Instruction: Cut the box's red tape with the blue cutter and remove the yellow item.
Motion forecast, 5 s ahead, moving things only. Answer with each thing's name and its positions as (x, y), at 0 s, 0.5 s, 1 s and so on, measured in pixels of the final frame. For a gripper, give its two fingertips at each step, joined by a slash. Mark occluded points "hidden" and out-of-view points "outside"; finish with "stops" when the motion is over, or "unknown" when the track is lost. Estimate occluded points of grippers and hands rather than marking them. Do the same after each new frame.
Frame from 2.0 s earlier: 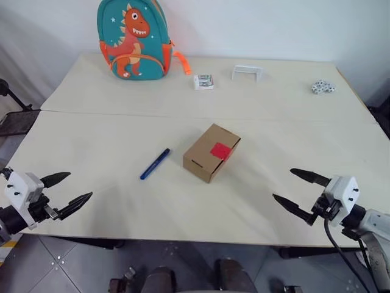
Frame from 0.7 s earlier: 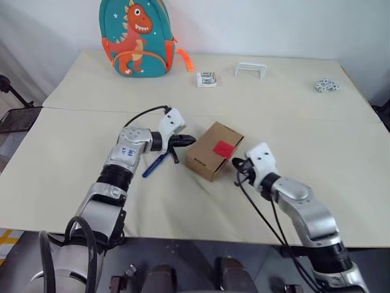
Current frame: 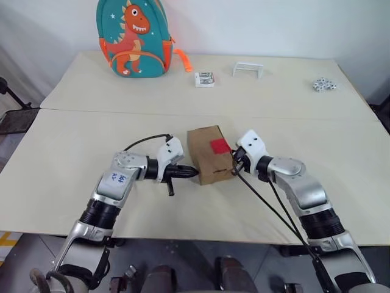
cardboard box with red tape: (211, 154) (204, 159) (213, 150) (211, 155) (208, 161) (206, 165) (206, 165) (213, 165) (213, 165) (217, 165) (214, 165)
blue cutter: hidden (156, 163) (157, 162) (155, 163) (154, 163) (152, 163) (153, 163) (160, 161) (160, 161) (163, 161) (166, 163)
left gripper: (198, 172)/(199, 173) (200, 180)/(200, 182) (181, 178)/(181, 180) (187, 183)/(187, 184) (192, 187)/(192, 189) (193, 188)/(193, 190) (169, 158)/(170, 161) (76, 175)/(93, 193) (99, 159)/(116, 176) (144, 162)/(162, 169) (162, 164)/(168, 167)
right gripper: (230, 152)/(229, 154) (224, 153)/(223, 155) (235, 157)/(234, 159) (232, 158)/(232, 160) (230, 159)/(229, 161) (228, 161)/(227, 162) (247, 154)/(246, 156) (283, 150)/(275, 187) (275, 148)/(267, 189) (269, 156)/(261, 196) (270, 157)/(260, 196)

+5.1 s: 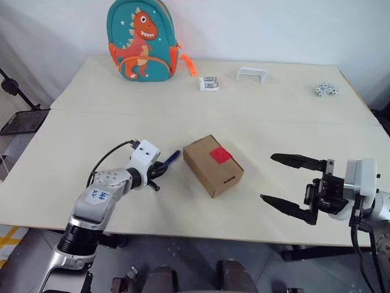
cardboard box with red tape: (213, 165) (213, 165) (220, 168) (222, 167) (225, 168) (228, 169) stops
blue cutter: (166, 164) (146, 172) (185, 201) (193, 203) (204, 212) (214, 214) (222, 216) (221, 215) (221, 215) hidden (214, 180)
left gripper: (165, 164)/(168, 167) (143, 172)/(146, 175) (183, 198)/(182, 204) (191, 200)/(190, 206) (203, 209)/(202, 215) (212, 210)/(210, 217) (215, 212)/(213, 218) (214, 211)/(213, 218) (214, 211)/(213, 218) (208, 203)/(206, 210) (211, 175)/(208, 182)
right gripper: (271, 157)/(260, 195) (274, 153)/(264, 190) (282, 165)/(273, 201) (288, 197)/(278, 231) (288, 208)/(280, 236) (253, 221)/(252, 224) (230, 212)/(230, 215) (230, 213)/(230, 217) (219, 212)/(219, 216) (229, 207)/(229, 210) (263, 185)/(262, 193)

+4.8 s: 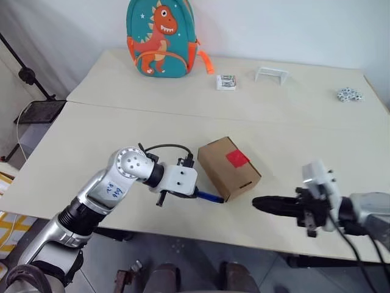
blue cutter: (200, 195) (231, 166) (240, 163) (245, 160) (244, 159) (244, 158) (244, 154) (279, 161) (270, 150) (265, 149) (260, 151)
left gripper: (199, 191)/(196, 197) (226, 159)/(223, 166) (237, 157)/(234, 163) (244, 156)/(240, 161) (242, 155)/(239, 161) (237, 145)/(235, 157) (213, 98)/(213, 138) (189, 135)/(192, 142) (220, 147)/(221, 149) (224, 150)/(224, 151) (223, 153)/(223, 155)
right gripper: (253, 200)/(252, 203) (265, 167)/(264, 178) (236, 158)/(232, 163) (231, 165)/(229, 168) (236, 162)/(234, 165) (239, 159)/(237, 163) (247, 159)/(246, 162) (285, 166)/(283, 169) (272, 154)/(271, 157) (266, 152)/(264, 155) (260, 154)/(258, 157)

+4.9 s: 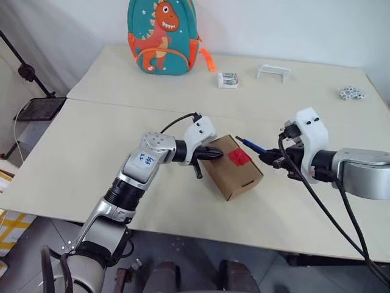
blue cutter: (261, 151) (258, 154) (257, 154) (257, 153) (260, 154) (261, 157) (262, 161) (267, 167) (273, 174) (276, 162) (311, 151)
left gripper: (223, 153)/(223, 155) (224, 154)/(224, 156) (223, 154)/(223, 156) (223, 154)/(223, 156) (224, 154)/(224, 156) (227, 155)/(227, 157) (230, 156)/(230, 158) (232, 158)/(232, 159) stops
right gripper: (260, 154)/(259, 157) (257, 156)/(256, 159) (257, 156)/(255, 159) (256, 155)/(255, 158) (261, 157)/(259, 160) (262, 159)/(261, 162) (264, 164)/(262, 167) (270, 172)/(268, 175) (276, 179)/(275, 182) (280, 167)/(278, 171) (313, 157)/(310, 160)

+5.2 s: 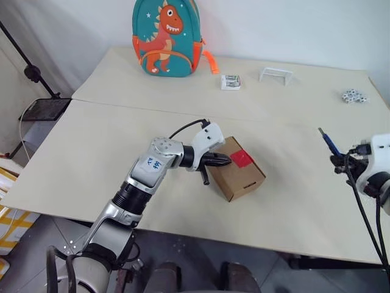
cardboard box with red tape: (233, 168) (231, 168) (230, 168) (229, 168) (230, 168) (231, 168) (231, 168) (228, 171) (225, 173) (222, 176) (221, 176)
blue cutter: (334, 150) (331, 171) (342, 183) (328, 199) stops
left gripper: (232, 160)/(232, 162) (232, 161)/(232, 162) (229, 161)/(229, 162) (226, 160)/(226, 162) (224, 160)/(224, 162) (213, 160)/(213, 161) (186, 162)/(186, 164) (196, 172)/(196, 174) (201, 178)/(201, 179) (200, 178)/(200, 180) (196, 172)/(196, 174)
right gripper: (334, 156)/(330, 158) (332, 175)/(328, 178) (364, 169)/(340, 179) (334, 154)/(316, 162) (284, 148)/(276, 154) (258, 149)/(257, 152) (275, 138)/(271, 143) (260, 164)/(259, 167) (249, 186)/(249, 190) (243, 194)/(242, 199) (248, 190)/(246, 194)

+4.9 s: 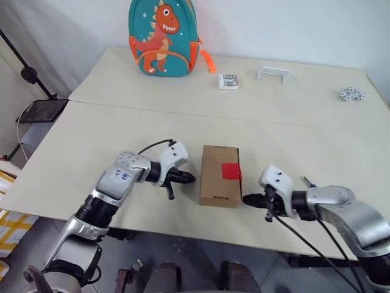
cardboard box with red tape: (221, 176) (221, 176) (219, 176) (220, 176) (220, 176) (220, 176) (222, 177) (226, 177) stops
left gripper: (196, 178)/(196, 180) (204, 157)/(204, 160) (226, 168)/(226, 170) (226, 168)/(226, 170) (226, 169)/(226, 171) (226, 172)/(226, 174) (226, 173)/(226, 174) (225, 172)/(225, 174) (225, 172)/(225, 174) (224, 172)/(224, 174) (221, 172)/(221, 174)
right gripper: (243, 197)/(243, 200) (259, 169)/(254, 175) (240, 168)/(240, 170) (238, 169)/(238, 171) (238, 170)/(238, 172) (241, 172)/(241, 173) (242, 173)/(242, 175) (251, 177)/(251, 179) (260, 180)/(259, 182) (258, 179)/(257, 181) (250, 175)/(250, 178)

